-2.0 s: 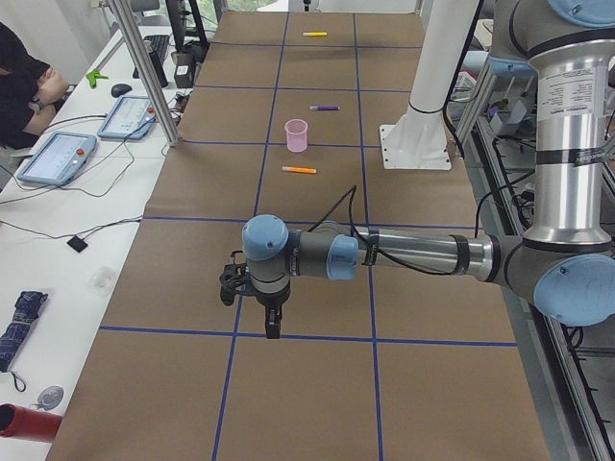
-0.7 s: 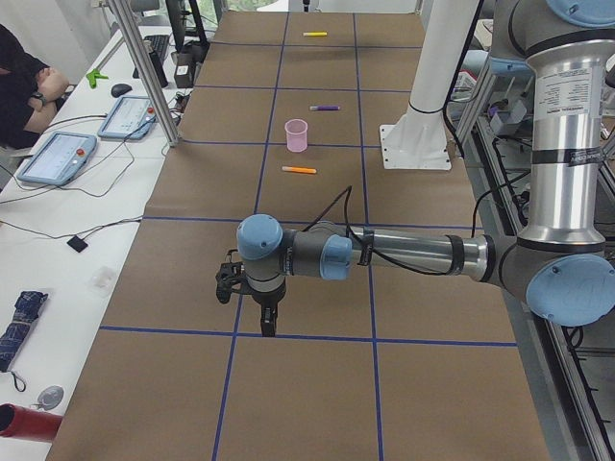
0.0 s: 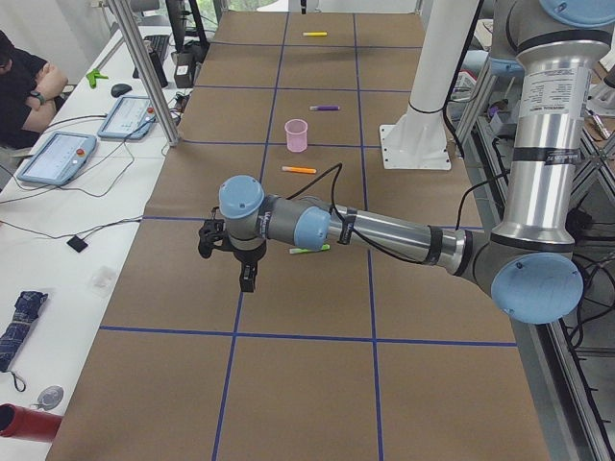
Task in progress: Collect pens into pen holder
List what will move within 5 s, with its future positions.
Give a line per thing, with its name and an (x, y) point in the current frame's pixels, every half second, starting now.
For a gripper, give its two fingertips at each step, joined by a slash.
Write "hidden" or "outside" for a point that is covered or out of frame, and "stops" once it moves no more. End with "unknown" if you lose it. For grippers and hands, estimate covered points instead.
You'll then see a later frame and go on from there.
robot's left gripper: (251, 287)/(256, 255) (266, 258)/(264, 233) (284, 251)/(281, 229) (297, 253)/(295, 232) (299, 258)/(298, 239) (299, 258)/(298, 242) (300, 259)/(298, 245) stops

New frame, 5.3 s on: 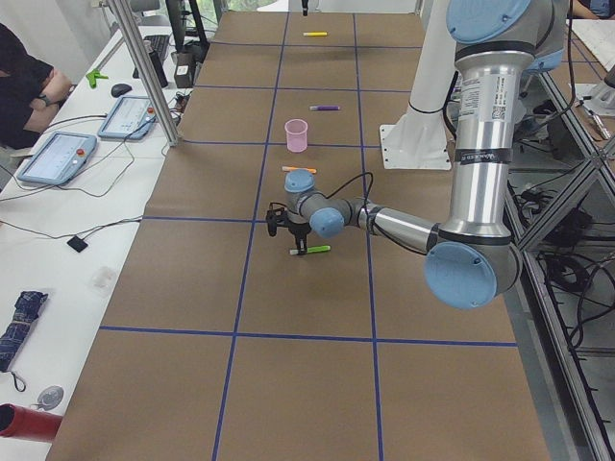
green pen: (310, 251) (305, 232) (291, 198) (272, 157) (262, 131) (261, 121) (260, 111) stops
robot's left gripper: (301, 254)/(301, 250) (298, 236)/(298, 232) (280, 205)/(280, 201) (262, 159)/(262, 155) (249, 126)/(248, 122) (252, 115)/(252, 112) stops
robot's right gripper: (306, 18)/(307, 13) (306, 18)/(307, 13) (306, 19)/(307, 14) (308, 27)/(308, 20) (309, 30)/(309, 23) (309, 30)/(308, 23) (309, 32)/(308, 24) (310, 34)/(310, 27) (311, 37)/(310, 30) stops

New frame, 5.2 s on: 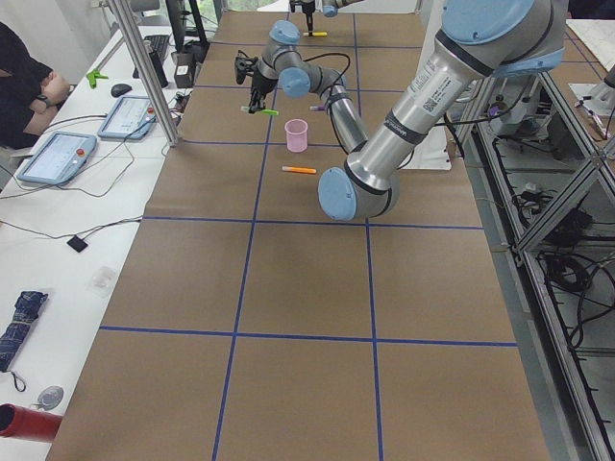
green pen: (259, 110) (259, 110) (260, 109) (260, 108) (266, 107) (276, 111) (282, 117) (287, 123) (292, 128) (295, 132) (296, 134)
yellow pen: (314, 34) (314, 33) (313, 32) (307, 30) (302, 27) (299, 24) (298, 24) stops
robot's left gripper: (251, 113)/(250, 110) (251, 113)/(251, 110) (251, 112)/(251, 109) (250, 110)/(250, 107) (259, 107)/(258, 104) (268, 112)/(268, 109) (273, 119)/(273, 116) (279, 124)/(279, 120) (285, 124)/(285, 121) (286, 125)/(286, 115) (280, 120)/(283, 102)
robot's right gripper: (312, 38)/(312, 34) (312, 37)/(312, 35) (308, 36)/(308, 35) (302, 33)/(302, 32) (296, 30)/(296, 29) (294, 27)/(294, 26) stops

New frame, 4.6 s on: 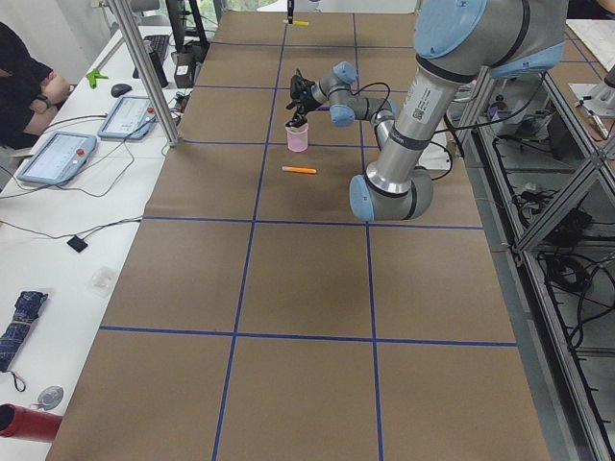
orange pen: (299, 170) (299, 170) (299, 170) (299, 170) (299, 170) (299, 170) (299, 170) (299, 170) (299, 170) (296, 166) (292, 158)
robot's left gripper: (286, 125)/(287, 111) (277, 122)/(280, 103) (274, 140)/(279, 123) (280, 158)/(283, 142) (282, 172)/(285, 157) (286, 176)/(288, 162) (286, 175)/(289, 163) (289, 176)/(291, 165) (290, 175)/(292, 166) (291, 172)/(292, 169) (291, 168)/(292, 165)

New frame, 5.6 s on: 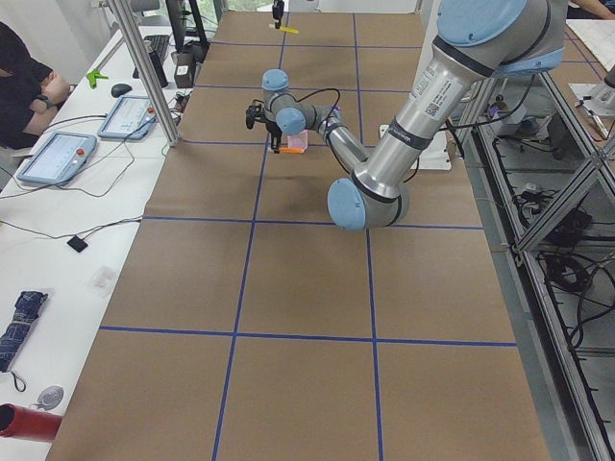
orange pen: (286, 150) (276, 138) (266, 126) (263, 124) (262, 124) (261, 124) (260, 125) (260, 126) (260, 127) (260, 124) (261, 119)
yellow pen: (283, 29) (283, 43) (283, 58) hidden hidden hidden hidden hidden (292, 119) (294, 127) (296, 134)
robot's left gripper: (277, 153)/(278, 150) (266, 139)/(267, 135) (256, 128)/(257, 124) (251, 125)/(252, 121) (251, 126)/(252, 122) (251, 127)/(252, 123) (251, 128)/(251, 124) (251, 129)/(251, 125) (250, 130)/(251, 126) (251, 130)/(251, 126) (251, 123)/(251, 119)
robot's right gripper: (278, 31)/(279, 30) (274, 40)/(275, 39) (275, 58)/(277, 57) (275, 79)/(276, 78) (278, 94)/(279, 92) (283, 103)/(284, 101) (285, 108)/(286, 106) (285, 112)/(286, 110) (286, 114)/(286, 112) (285, 115)/(288, 108) (280, 108)/(285, 99)

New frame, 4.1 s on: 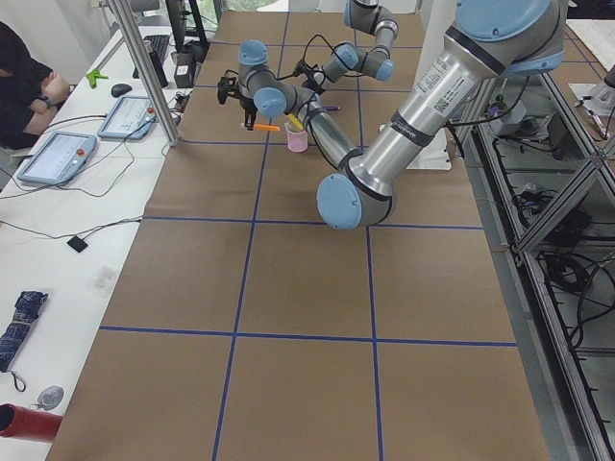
orange pen: (259, 127) (260, 124) (261, 117) (262, 108) (266, 104) (269, 104) (271, 108) (272, 113) (275, 116) (279, 119) (282, 122)
yellow pen: (292, 119) (295, 129) (296, 134) stops
robot's left gripper: (250, 130)/(251, 126) (251, 129)/(251, 125) (251, 122)/(251, 118) (252, 109)/(253, 105) (256, 105)/(257, 102) (262, 103)/(263, 99) (266, 106)/(266, 102) (264, 114)/(265, 110) (269, 116)/(270, 113) (270, 115)/(271, 111) (274, 122)/(275, 118)
robot's right gripper: (286, 114)/(286, 112) (285, 115)/(288, 107) (279, 106)/(283, 97) (279, 91)/(282, 82) (286, 87)/(288, 77) (290, 91)/(292, 81) (295, 97)/(297, 87) (300, 100)/(301, 90) stops

